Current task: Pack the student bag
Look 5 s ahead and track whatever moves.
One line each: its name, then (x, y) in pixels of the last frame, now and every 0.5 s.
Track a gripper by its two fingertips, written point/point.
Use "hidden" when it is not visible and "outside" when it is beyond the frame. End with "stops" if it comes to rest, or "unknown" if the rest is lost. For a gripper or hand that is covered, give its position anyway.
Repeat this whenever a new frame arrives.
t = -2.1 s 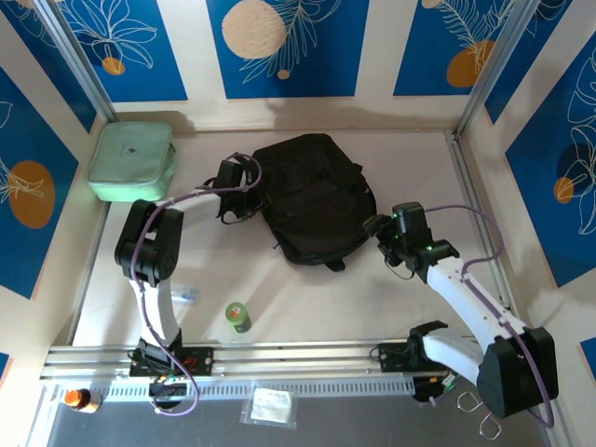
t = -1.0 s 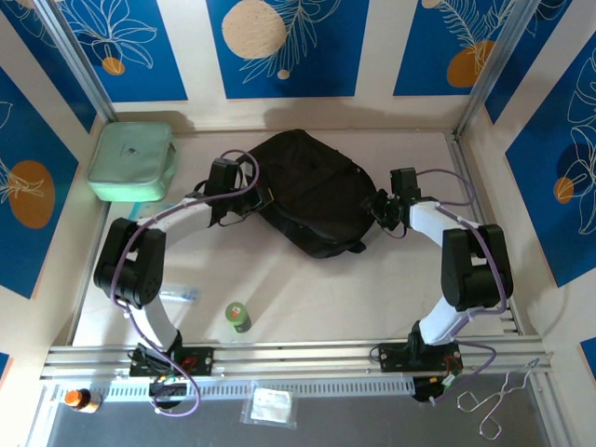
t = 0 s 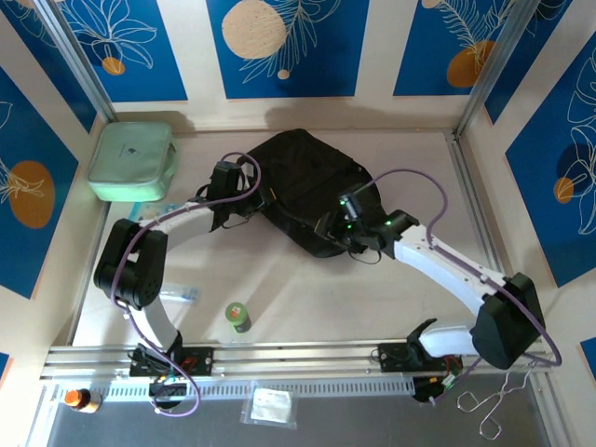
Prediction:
black backpack: (312, 193) (312, 192) (312, 192) (312, 192) (313, 193) (313, 193) (314, 191) (309, 188) (302, 185) (298, 183) (298, 183)
robot's left gripper: (275, 198)/(275, 198) (275, 197)/(275, 197) (275, 197)/(275, 197) (273, 199)/(273, 199) (272, 200)/(272, 200) (271, 201)/(271, 201) (273, 205)/(273, 205) (268, 198)/(277, 194) (248, 213)/(264, 205) (262, 226)/(273, 212) (273, 228)/(280, 216)
robot's right gripper: (324, 229)/(340, 237) (304, 229)/(318, 236) (301, 230)/(308, 234) (308, 234)/(308, 234) (327, 246)/(328, 246) (350, 247)/(350, 247) (366, 242)/(366, 242) (350, 243)/(350, 243) (308, 227)/(308, 227) (287, 229)/(287, 229) (288, 232)/(288, 232)

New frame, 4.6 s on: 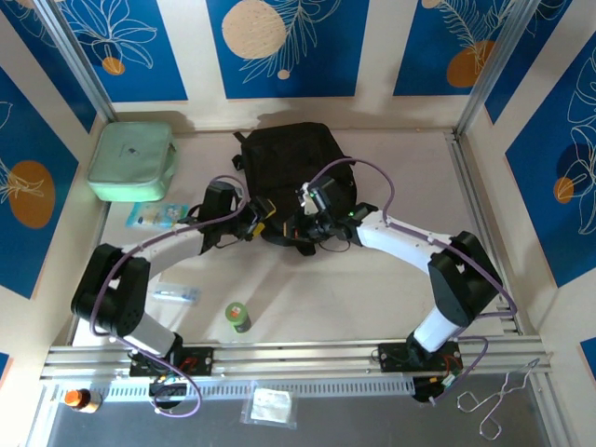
black backpack: (298, 183) (298, 183) (302, 182) (308, 181) (313, 180) (312, 180) (312, 180) (312, 181) (313, 182) (311, 187) (308, 193)
robot's left gripper: (264, 225)/(274, 211) (274, 229)/(279, 220) (277, 226)/(277, 226) (278, 226)/(278, 226) (273, 212)/(274, 211) (242, 217)/(253, 207) (267, 234)/(276, 221) (271, 228)/(272, 227) (270, 230)/(271, 229) (268, 234)/(269, 233) (267, 246)/(272, 245)
robot's right gripper: (287, 231)/(287, 231) (288, 231)/(288, 231) (305, 237)/(305, 237) (344, 236)/(344, 236) (337, 245)/(337, 245) (307, 249)/(307, 249) (311, 245)/(311, 245) (336, 235)/(336, 235) (353, 226)/(353, 226) (361, 214)/(361, 214) (368, 215)/(368, 215)

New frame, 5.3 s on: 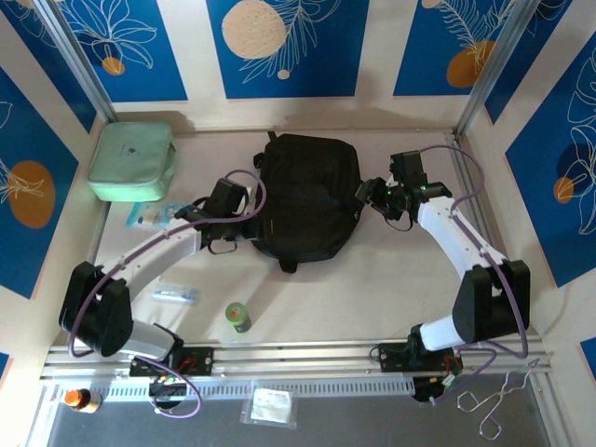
black backpack: (306, 197) (305, 197) (302, 205) (299, 218) stops
robot's left gripper: (249, 231)/(267, 229) (275, 217)/(287, 215) (278, 220)/(288, 219) (268, 244)/(278, 243) (283, 202)/(298, 203) (305, 208)/(318, 209) (314, 209)/(322, 211) (319, 210)/(319, 210) (315, 202)/(315, 202) (302, 208)/(302, 208) (265, 206)/(265, 206)
robot's right gripper: (362, 197)/(376, 206) (320, 210)/(334, 218) (315, 209)/(328, 215) (309, 236)/(322, 240) (342, 208)/(360, 216) (354, 212)/(371, 222) (355, 217)/(371, 227) (354, 218)/(370, 228) (349, 225)/(364, 233) (350, 229)/(356, 232) (351, 230)/(356, 232)

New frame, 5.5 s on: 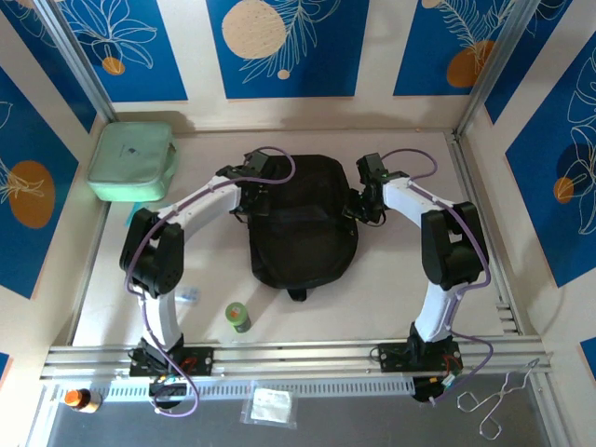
small clear plastic packet: (177, 284) (177, 284) (177, 284) (177, 284) (180, 285) (183, 286) (195, 263) (235, 231) (263, 215) (267, 210) (306, 209)
robot's left gripper: (250, 208)/(250, 208) (199, 209)/(229, 204) (159, 286)/(191, 268) (165, 301)/(189, 280) (175, 287)/(192, 273) (175, 288)/(188, 278) (180, 274)/(190, 267) (231, 223)/(239, 214) (259, 209)/(265, 200) (260, 209)/(267, 197) (242, 213)/(261, 200)
robot's right gripper: (351, 215)/(355, 217) (341, 192)/(363, 202) (317, 203)/(345, 212) (316, 204)/(342, 213) (316, 205)/(342, 214) (316, 205)/(342, 214) (313, 203)/(338, 212) (280, 217)/(302, 219) (265, 225)/(283, 224) (270, 218)/(275, 218) (304, 222)/(308, 223)

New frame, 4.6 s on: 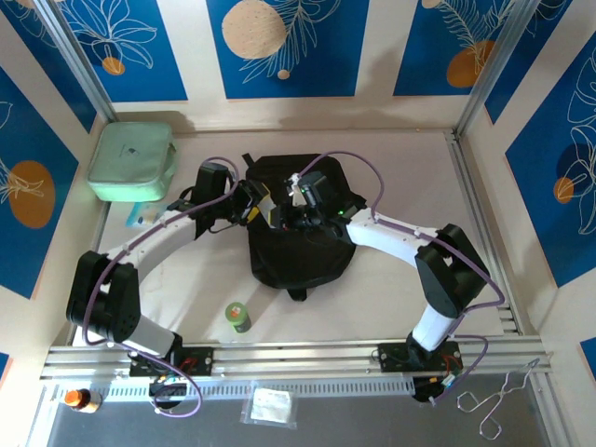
black backpack: (301, 221) (301, 221) (313, 222) (321, 223) stops
small clear plastic packet: (268, 210) (316, 209) (346, 209) (347, 198) (338, 195) (333, 202) (329, 209) (329, 215) (330, 221) (329, 225) (325, 222)
robot's left gripper: (258, 210)/(268, 196) (246, 216)/(264, 205) (272, 240)/(292, 236) (288, 249)/(308, 248) (292, 209)/(307, 210) (307, 221)/(310, 221) (316, 226)/(317, 226) (316, 228)/(319, 229) (304, 213)/(314, 216) (291, 216)/(306, 218) (278, 215)/(297, 215)
robot's right gripper: (272, 218)/(276, 218) (316, 222)/(320, 223) (354, 226)/(358, 228) (354, 201)/(358, 203) (331, 209)/(335, 211) (334, 213)/(337, 216) (331, 216)/(334, 218) (336, 236)/(339, 238) (338, 244)/(341, 247) (332, 227)/(334, 230) (332, 217)/(342, 227)

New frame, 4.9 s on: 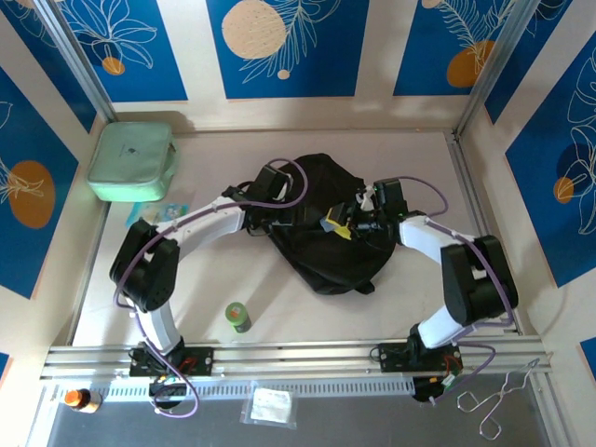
robot's left gripper: (281, 214)/(298, 215) (267, 212)/(291, 210) (252, 215)/(278, 209) (237, 220)/(262, 210) (222, 225)/(245, 211) (221, 226)/(244, 211) (231, 227)/(251, 212) (256, 229)/(271, 216) (273, 229)/(281, 222) (277, 225)/(284, 219) (284, 222)/(284, 222)
robot's right gripper: (328, 219)/(336, 228) (334, 230)/(338, 233) (320, 216)/(321, 216) (323, 208)/(334, 212) (279, 223)/(291, 217) (281, 228)/(288, 224) (284, 225)/(284, 225) (293, 216)/(293, 216) (294, 214)/(294, 214) (295, 215)/(295, 215) (301, 214)/(301, 214)

